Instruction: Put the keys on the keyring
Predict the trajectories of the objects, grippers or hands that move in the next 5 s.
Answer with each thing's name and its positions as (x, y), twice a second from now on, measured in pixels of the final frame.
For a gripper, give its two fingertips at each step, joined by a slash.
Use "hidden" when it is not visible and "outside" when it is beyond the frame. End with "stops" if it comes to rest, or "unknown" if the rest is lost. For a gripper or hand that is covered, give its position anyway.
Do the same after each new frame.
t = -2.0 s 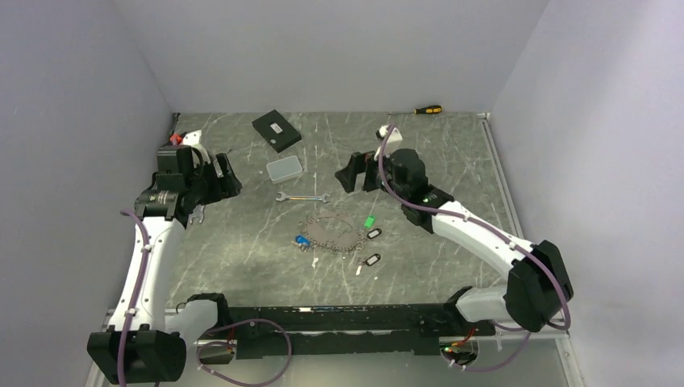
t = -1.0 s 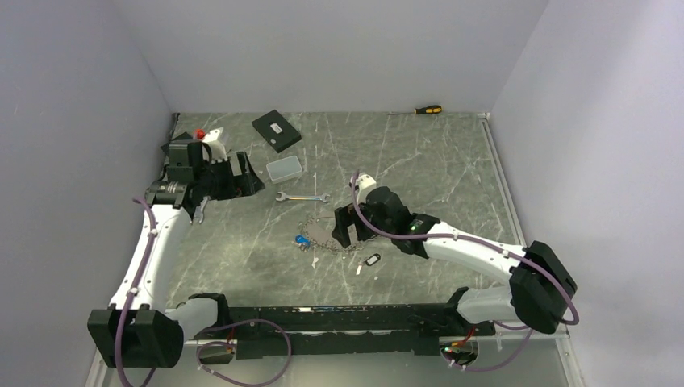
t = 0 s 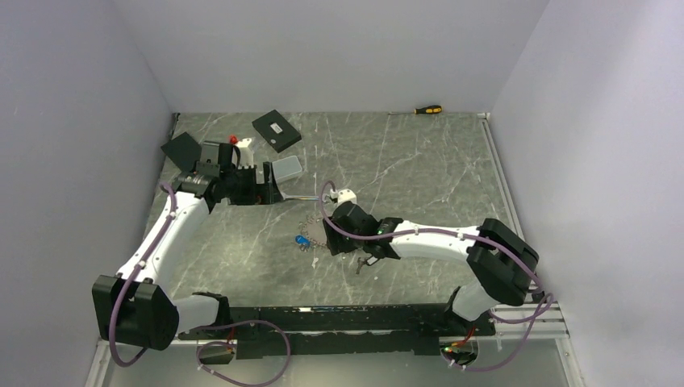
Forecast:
key with black tag: (370, 261) (370, 261) (370, 261) hidden hidden hidden hidden (351, 246) (339, 253) (336, 252) (332, 252)
robot's left gripper: (256, 200)/(282, 199) (255, 200)/(280, 199) (256, 201)/(280, 200) (256, 202)/(280, 201) (256, 202)/(279, 201) (258, 202)/(281, 201) (273, 196)/(292, 198) (317, 208)/(324, 218) (333, 232)/(333, 238) (333, 237)/(333, 242) (332, 243)/(332, 243)
robot's right gripper: (328, 244)/(344, 238) (330, 249)/(344, 243) (355, 259)/(369, 254) (362, 261)/(372, 257) (365, 258)/(367, 257) (366, 253)/(366, 253) (366, 240)/(366, 240) (349, 239)/(349, 239) (338, 244)/(338, 244) (334, 240)/(334, 240) (333, 243)/(334, 238)

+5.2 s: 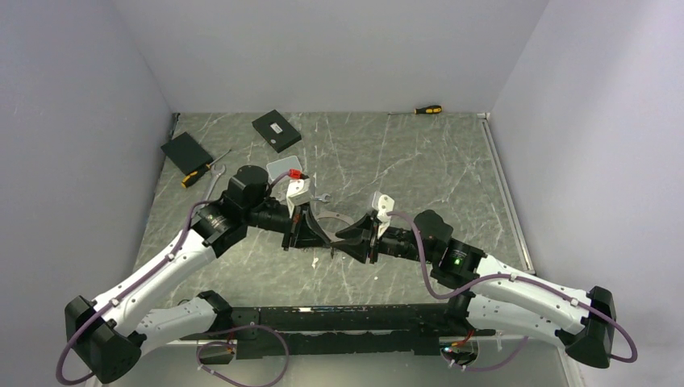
key with black tag: (331, 251) (329, 255) (326, 257) (322, 255) (328, 252) (331, 250) (327, 251) (325, 254) (332, 249) (361, 231) (391, 215)
robot's left gripper: (330, 244)/(330, 244) (329, 242)/(329, 242) (330, 241)/(330, 241) (329, 241)/(329, 241) (328, 241)/(328, 241) (328, 241)/(328, 241) (328, 242)/(328, 242) (328, 242)/(328, 242) (326, 222)/(329, 251) (315, 202)/(335, 216) (337, 220)/(352, 236)
robot's right gripper: (332, 244)/(335, 235) (330, 255)/(332, 242) (330, 251)/(330, 245) (329, 247)/(330, 243) (329, 249)/(332, 238) (331, 246)/(333, 239) (329, 245)/(331, 240) (329, 243)/(329, 243) (331, 240)/(331, 240) (354, 223)/(354, 223) (396, 209)/(396, 209)

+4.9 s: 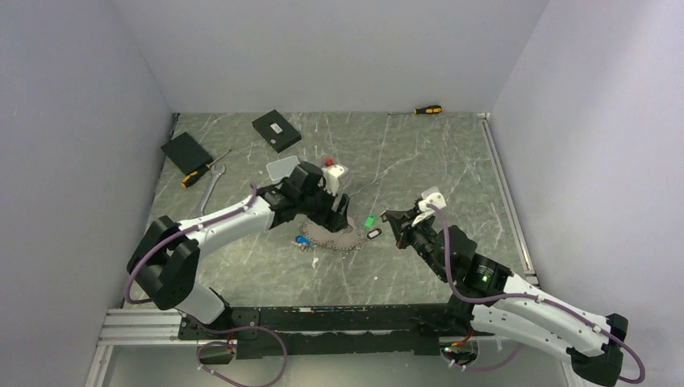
metal ring plate with small keyrings: (330, 232) (330, 232) (330, 232) (330, 232) (330, 232) (330, 232) (330, 232) (337, 230) (341, 232) (347, 239) (353, 247)
key with blue tag: (302, 242) (302, 242) (302, 242) (302, 242) (302, 242) (302, 242) (302, 242) (303, 242) (306, 241) (318, 245) (318, 254)
key with green tag: (369, 222) hidden hidden hidden hidden hidden hidden hidden hidden (370, 248) (380, 254)
key with black tag: (384, 216) (400, 214) (404, 215) (405, 215) (405, 215) (405, 215) (404, 216) (404, 216) (403, 216) (399, 216) (393, 214)
key with black tag: (373, 234) (373, 234) (373, 234) (373, 234) (373, 234) (373, 234) (373, 234) (373, 235) (371, 238) (362, 256) (349, 275)
robot's left gripper: (329, 213)/(347, 226) (353, 226)/(359, 239) (352, 238)/(353, 251) (353, 241)/(353, 248) (356, 239)/(356, 246) (357, 240)/(357, 247) (358, 242)/(358, 248) (360, 245)/(360, 245) (360, 243)/(360, 243) (364, 241)/(364, 241) (362, 227)/(362, 227)
robot's right gripper: (387, 211)/(387, 211) (409, 209)/(409, 209) (410, 210)/(410, 210) (410, 210)/(410, 210) (410, 210)/(410, 210) (409, 210)/(409, 210) (409, 210)/(409, 210) (409, 210)/(409, 210) (408, 211)/(408, 211) (404, 211)/(404, 211) (398, 208)/(398, 208)

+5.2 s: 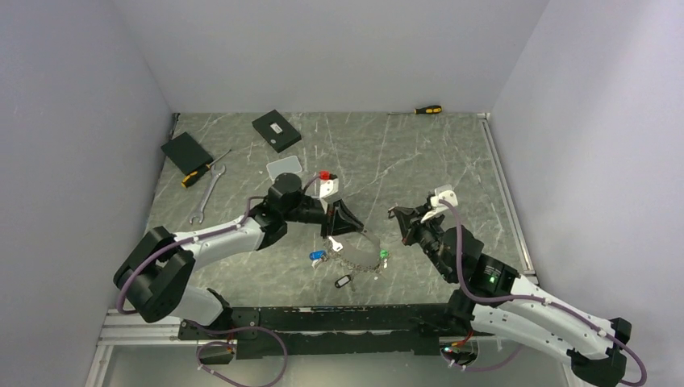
metal ring plate with small keyrings: (356, 250) (356, 250) (356, 250) (356, 250) (356, 250) (356, 250) (356, 250) (355, 248) (349, 233) (343, 228) (344, 228)
key with blue tag: (317, 257) (317, 257) (317, 257) (317, 257) (317, 257) hidden hidden hidden (323, 248) stops
key with green tag: (384, 257) (384, 257) (384, 257) (384, 257) (384, 257) (384, 262) (386, 267) (386, 265) (379, 246) (370, 241) (370, 241)
key with black tag: (391, 214) (401, 209) (405, 208) (407, 210) stops
key with black tag: (344, 281) (344, 281) (344, 281) (344, 281) (344, 281) (344, 281) (345, 280) (348, 277) (354, 260) (351, 247) hidden
robot's left gripper: (363, 227)/(363, 229) (352, 220)/(366, 245) (335, 216)/(353, 228) (354, 254)/(362, 271) (362, 266)/(366, 278) (370, 268)/(372, 276) (373, 269)/(374, 273) (372, 269)/(372, 269) (364, 238)/(364, 238) (355, 229)/(357, 230) (345, 242)/(357, 250)
robot's right gripper: (395, 207)/(395, 207) (407, 203)/(407, 203) (409, 202)/(409, 202) (414, 204)/(414, 204) stops

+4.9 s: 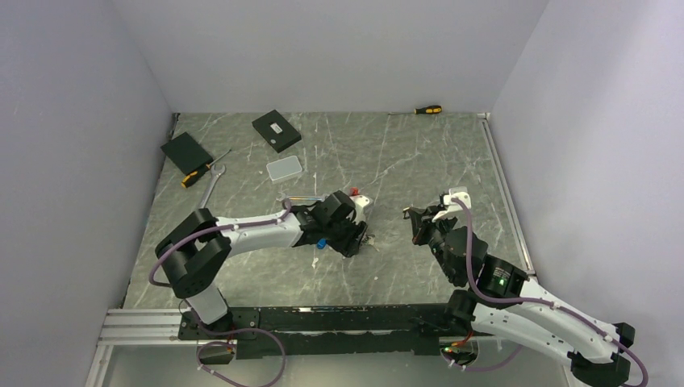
key with black tag: (406, 214) (407, 214) (407, 214) (408, 214) (408, 215) (407, 216) (387, 233) (375, 248) (368, 254) (363, 260) (363, 264)
robot's left gripper: (345, 242)/(357, 251) (346, 237)/(354, 243) (351, 240)/(356, 243) (355, 243)/(358, 245) (357, 244)/(357, 244) (357, 235)/(357, 235) (357, 233)/(357, 233) (357, 248)/(357, 248) stops
robot's right gripper: (410, 208)/(411, 208) (411, 208)/(411, 208) (412, 208)/(412, 208) (412, 208)/(413, 208) (413, 208)/(413, 208) (412, 210)/(412, 210) (392, 227)/(392, 227) (379, 242)/(379, 242) (365, 252)/(365, 252) (363, 253)/(363, 253) (368, 258)/(368, 258)

